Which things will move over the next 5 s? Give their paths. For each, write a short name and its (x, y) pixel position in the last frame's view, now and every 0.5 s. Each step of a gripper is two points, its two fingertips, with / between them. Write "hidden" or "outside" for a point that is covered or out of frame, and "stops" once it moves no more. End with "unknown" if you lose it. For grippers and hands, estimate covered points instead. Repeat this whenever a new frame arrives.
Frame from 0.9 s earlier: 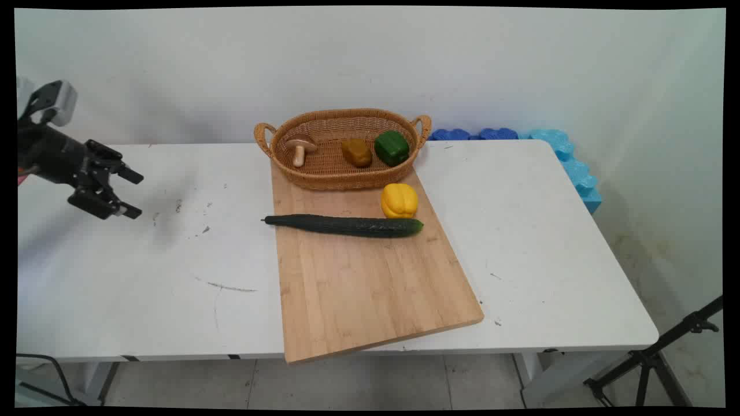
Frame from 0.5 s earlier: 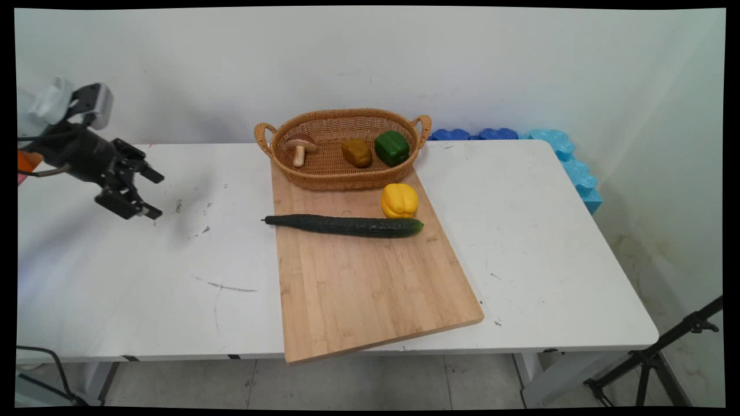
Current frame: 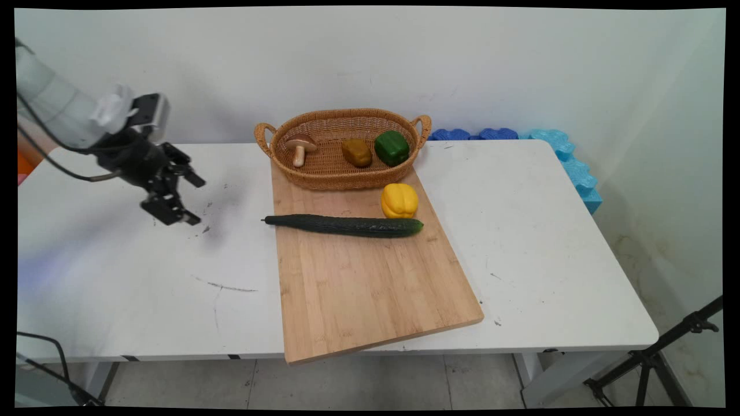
long green cucumber: (346, 226) (346, 226) (346, 226) (346, 226) (346, 227) (347, 230) (347, 229) (347, 220) (348, 187) (339, 150) (330, 133)
black robot gripper: (203, 184)/(199, 221) (257, 188)/(251, 226) (306, 195)/(300, 233) (334, 203)/(329, 240) (345, 211)/(342, 244) (349, 223)/(349, 239) (350, 222)/(349, 238) (351, 212)/(351, 229) (351, 180)/(352, 197) (344, 142)/(348, 159) (335, 127)/(340, 141)

